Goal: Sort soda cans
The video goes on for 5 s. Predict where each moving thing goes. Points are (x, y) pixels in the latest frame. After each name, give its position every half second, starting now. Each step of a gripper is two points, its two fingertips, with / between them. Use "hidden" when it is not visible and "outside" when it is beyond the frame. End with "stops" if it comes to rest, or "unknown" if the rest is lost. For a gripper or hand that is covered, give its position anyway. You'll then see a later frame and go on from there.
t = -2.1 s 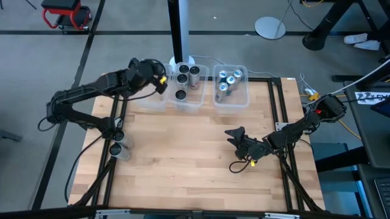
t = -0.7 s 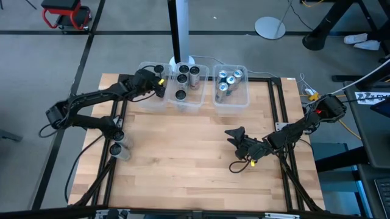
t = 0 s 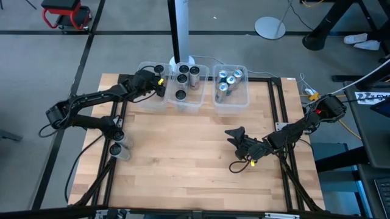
robot's left gripper: (154, 79)/(163, 83) (154, 79)/(164, 84) (151, 73)/(161, 79) (167, 95)/(171, 108) (160, 105)/(165, 118) (135, 111)/(144, 121) (128, 124)/(137, 134) (122, 130)/(131, 140) (118, 135)/(126, 145) (119, 134)/(126, 145) (116, 135)/(122, 146)

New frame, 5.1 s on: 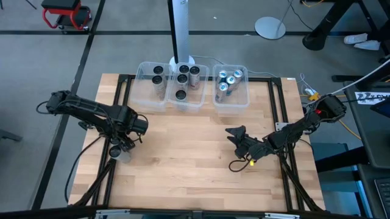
silver can with black top: (120, 142) (121, 141) (130, 137) (141, 137) (142, 136) (143, 136) stops
robot's left gripper: (117, 136)/(122, 145) (119, 134)/(124, 143) (129, 131)/(134, 140) (141, 130)/(143, 139) (142, 128)/(145, 139) (142, 126)/(146, 138) (139, 118)/(145, 130) (139, 122)/(145, 133) (140, 126)/(146, 137) (138, 128)/(144, 139) (141, 129)/(145, 137)

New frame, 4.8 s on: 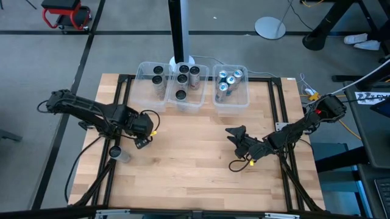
silver can with black top: (143, 136) (154, 123) (141, 90) (145, 75) (150, 73) (151, 75) stops
robot's left gripper: (140, 129)/(144, 138) (146, 117)/(151, 126) (135, 80)/(143, 88) (135, 69)/(143, 75) (141, 69)/(147, 77) (143, 72)/(148, 79) (144, 76)/(149, 83) (144, 75)/(151, 83) (141, 70)/(150, 80) (142, 73)/(150, 83) (142, 102)/(147, 114)

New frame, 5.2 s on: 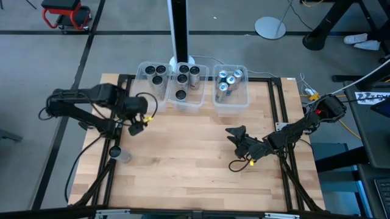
silver can with black top: (120, 155) (120, 155) hidden hidden hidden hidden hidden (148, 131) (148, 117) (148, 101) (148, 84)
robot's left gripper: (136, 112)/(142, 125) (132, 129)/(135, 143) (123, 139)/(127, 153) (115, 143)/(119, 157) (115, 142)/(120, 156) (114, 145)/(119, 158) (116, 147)/(121, 156) (134, 132)/(138, 142) (142, 93)/(148, 102) (138, 78)/(144, 86) (139, 77)/(145, 85)

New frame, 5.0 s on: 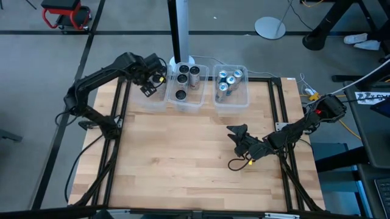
robot's left gripper: (139, 77)/(145, 85) (142, 82)/(148, 90) (144, 85)/(150, 94) (145, 82)/(151, 93) (143, 76)/(150, 87) (154, 80)/(158, 88) (167, 117)/(167, 118) (164, 123)/(164, 123) (162, 124)/(162, 124) (161, 122)/(161, 123) (157, 121)/(157, 121)
robot's right gripper: (228, 134)/(227, 127) (228, 135)/(226, 128) (227, 135)/(226, 128) (227, 135)/(226, 128) (227, 135)/(226, 128) (227, 135)/(226, 128) (217, 134)/(215, 127) (226, 119)/(226, 118) (240, 120)/(241, 119) (241, 121)/(242, 120) (243, 118)/(243, 117)

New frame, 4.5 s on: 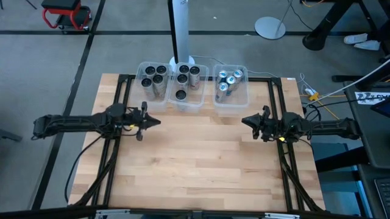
robot's left gripper: (161, 122)/(161, 123) (157, 121)/(157, 121) (154, 118)/(154, 118) (155, 114)/(155, 114) stops

